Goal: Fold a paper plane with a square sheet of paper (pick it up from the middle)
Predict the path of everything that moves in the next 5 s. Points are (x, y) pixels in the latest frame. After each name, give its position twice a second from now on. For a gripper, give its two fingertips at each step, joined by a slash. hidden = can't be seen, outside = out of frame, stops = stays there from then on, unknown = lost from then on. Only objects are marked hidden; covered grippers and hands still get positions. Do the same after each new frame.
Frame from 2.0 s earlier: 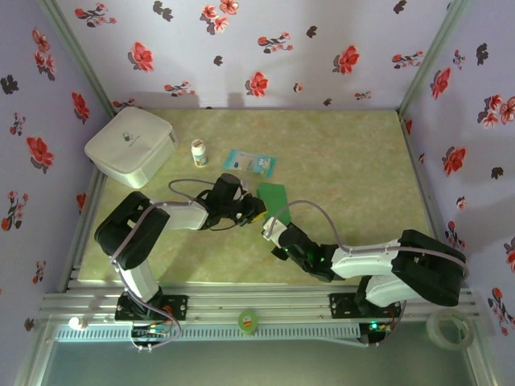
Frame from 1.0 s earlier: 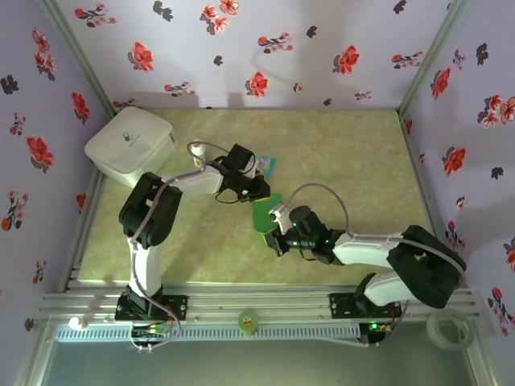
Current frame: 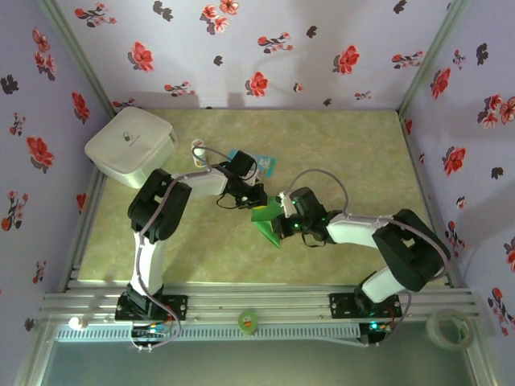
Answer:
robot's left gripper: (265, 206)/(266, 205) (265, 206)/(266, 205) (265, 206)/(266, 205) (265, 206)/(266, 205) (265, 206)/(266, 205) (261, 199)/(266, 198) (264, 215)/(264, 215) (269, 217)/(270, 217) (269, 223)/(269, 223) stops

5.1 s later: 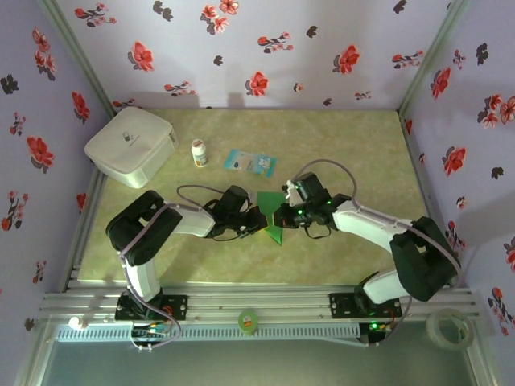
robot's left gripper: (268, 225)/(268, 225) (268, 225)/(268, 225) (268, 225)/(268, 225) (268, 225)/(268, 225) (268, 225)/(268, 225) (268, 225)/(268, 225) (268, 225)/(268, 225) (268, 220)/(268, 220) (270, 223)/(270, 223) (257, 212)/(257, 212) (247, 206)/(247, 206)
robot's right gripper: (274, 221)/(274, 221) (270, 234)/(270, 234) (270, 237)/(270, 237) (272, 239)/(272, 239) (281, 248)/(281, 248) (275, 233)/(275, 233) (272, 233)/(272, 233) (276, 234)/(276, 234) stops

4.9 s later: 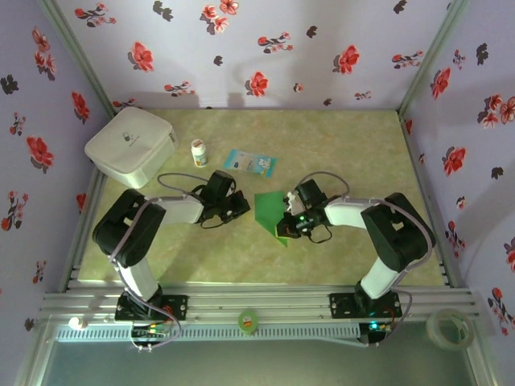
robot's left gripper: (248, 208)/(249, 208) (275, 214)/(276, 213) (271, 221)/(271, 221) (271, 221)/(271, 220) (271, 220)/(271, 220) (271, 220)/(271, 220) (271, 220)/(271, 220) (265, 216)/(269, 214) (245, 211)/(252, 207) (245, 214)/(252, 208) (248, 215)/(253, 209)
robot's right gripper: (278, 235)/(278, 235) (280, 237)/(280, 237) (281, 236)/(281, 236) (271, 233)/(271, 234) (273, 235)/(273, 235) (284, 241)/(285, 242) (293, 246)/(295, 247) (294, 224)/(302, 227) (284, 219)/(292, 223) stops

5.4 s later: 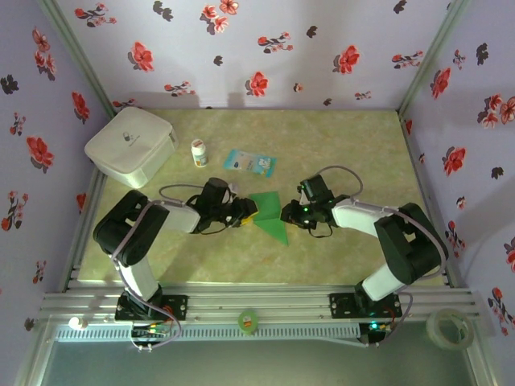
robot's left gripper: (253, 216)/(259, 210) (254, 215)/(259, 211) (258, 210)/(261, 207) (260, 204)/(260, 204) (263, 204)/(263, 204) (262, 206)/(262, 205) (262, 206)/(262, 205) (261, 206)/(263, 203) (246, 198)/(253, 192) stops
robot's right gripper: (283, 218)/(288, 220) (283, 219)/(288, 221) (283, 219)/(289, 221) (280, 224)/(290, 221) (273, 232)/(282, 224) (275, 229)/(280, 224) (276, 228)/(280, 225) (278, 227)/(278, 226) (277, 225)/(278, 225) (272, 222)/(272, 222) (268, 221)/(268, 221)

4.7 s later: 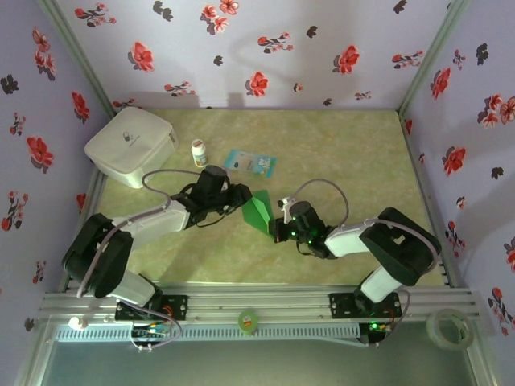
robot's left gripper: (245, 199)/(251, 195) (247, 201)/(253, 197) (251, 203)/(255, 200) (255, 206)/(258, 204) (257, 206)/(258, 205) (254, 210)/(255, 210) (253, 211)/(254, 210) (252, 212)/(252, 211) (256, 206)/(256, 205) (265, 201)/(266, 201) (266, 202)/(266, 202)

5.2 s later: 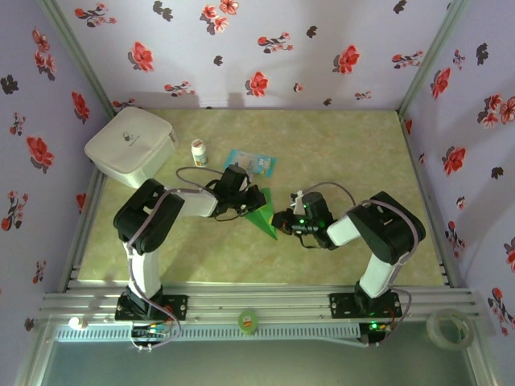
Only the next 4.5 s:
robot's right gripper: (270, 222)/(270, 222) (270, 222)/(270, 222) (270, 221)/(271, 222) (274, 227)/(275, 228) (274, 230)/(275, 230) (274, 232)/(276, 233) (275, 234)/(277, 235) (276, 236)/(279, 237) (272, 223)/(272, 223) (267, 228)/(267, 228)

